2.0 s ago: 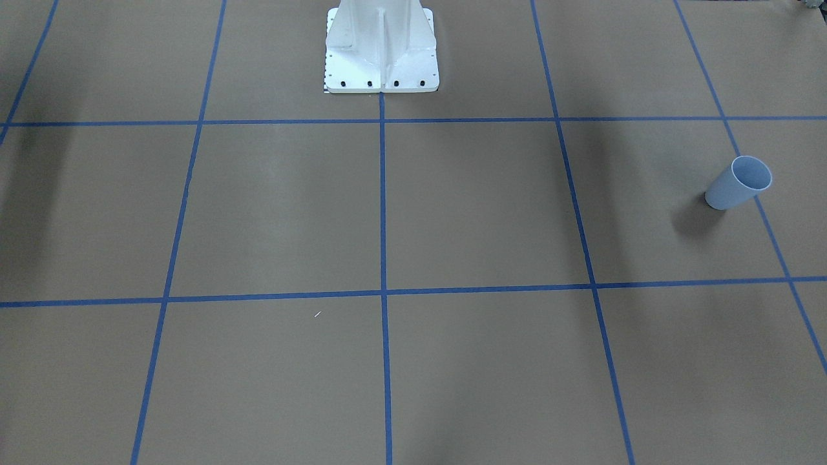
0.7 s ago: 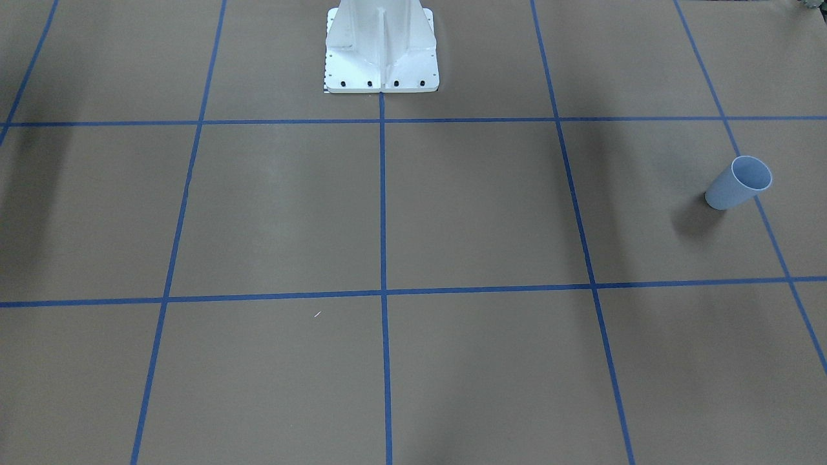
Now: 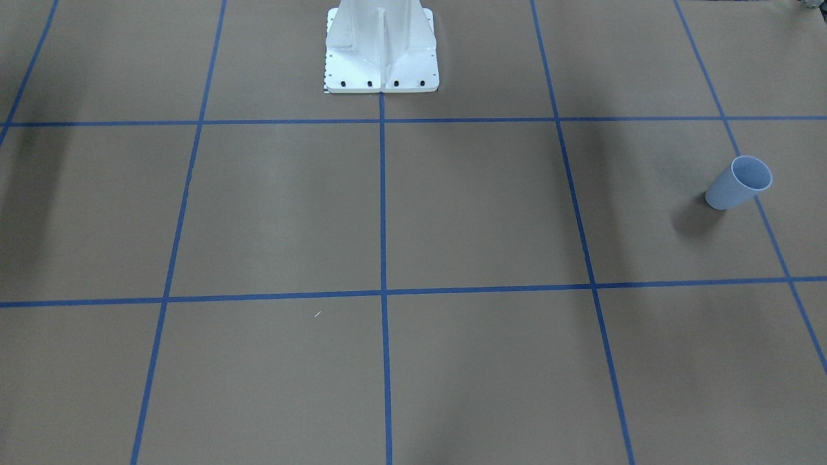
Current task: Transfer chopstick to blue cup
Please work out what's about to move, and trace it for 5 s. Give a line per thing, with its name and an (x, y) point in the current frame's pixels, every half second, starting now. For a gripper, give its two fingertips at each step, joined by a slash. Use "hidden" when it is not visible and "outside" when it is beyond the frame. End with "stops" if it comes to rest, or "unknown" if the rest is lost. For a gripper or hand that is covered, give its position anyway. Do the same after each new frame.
blue cup: (738, 183) (738, 183) (738, 183) (738, 183) (738, 183) (738, 183) (734, 184) (728, 185) (660, 199) (591, 213) (526, 223)
robot's left gripper: outside outside outside/(803, 186) outside/(785, 168) (809, 174)/(767, 170) (791, 178)/(750, 173) (785, 190)/(748, 186) (756, 188)/(749, 187) (742, 184)/(740, 183) (674, 213)/(671, 213) (507, 223)/(505, 224)

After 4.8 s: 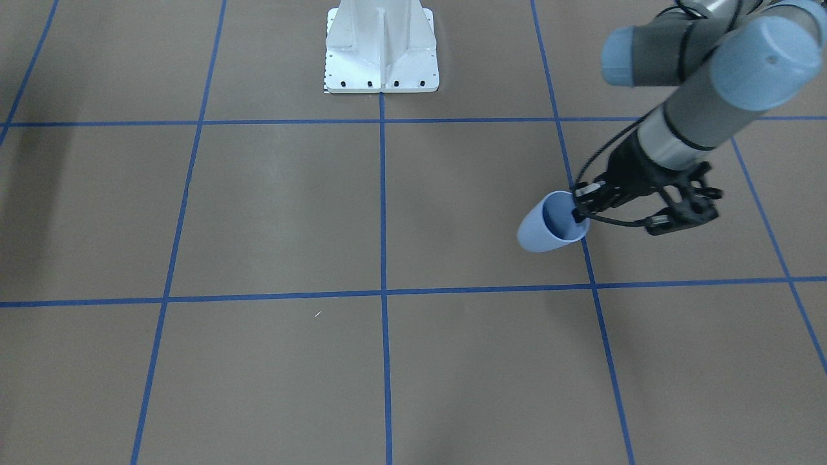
blue cup: (553, 221) (493, 225) (432, 230) (385, 233) (388, 232) stops
robot's left gripper: (575, 218)/(573, 218) (448, 236)/(446, 236) (419, 242)/(417, 242) (406, 223)/(404, 224) (410, 223)/(407, 224) (413, 214)/(393, 220) (449, 194)/(402, 204) (466, 196)/(419, 206) (470, 198)/(423, 209) stops

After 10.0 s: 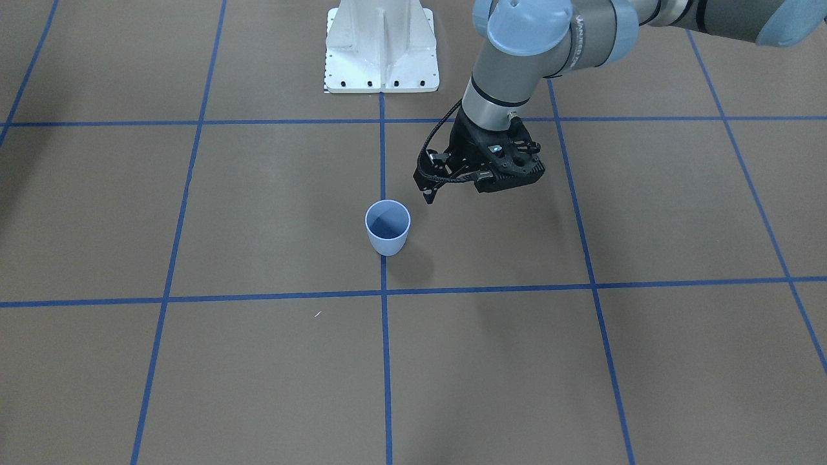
pink chopstick: hidden hidden hidden hidden (37, 232) (190, 186) (324, 159) (375, 161) (381, 173) (386, 186) (393, 195)
robot's left gripper: (476, 189)/(429, 198) (479, 190)/(432, 200) (492, 188)/(447, 198) (545, 195)/(497, 202) (644, 215)/(593, 220) (681, 217)/(629, 221) (704, 220)/(652, 224) (711, 222)/(660, 227) stops
robot's right gripper: outside outside outside outside outside (183, 114)/(178, 112) (338, 89)/(332, 88) (386, 106)/(380, 105) (390, 118)/(384, 117) (393, 136)/(387, 135) (400, 147)/(367, 141)

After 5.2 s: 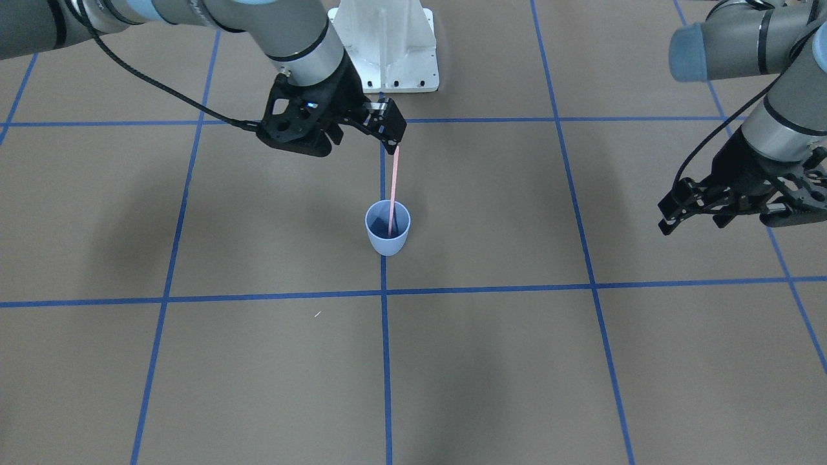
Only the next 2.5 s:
robot's left gripper: (714, 225)/(663, 230) (728, 218)/(678, 222) (810, 203)/(757, 202) outside outside outside
robot's right gripper: (394, 150)/(345, 142) (220, 195)/(166, 185) outside outside outside outside

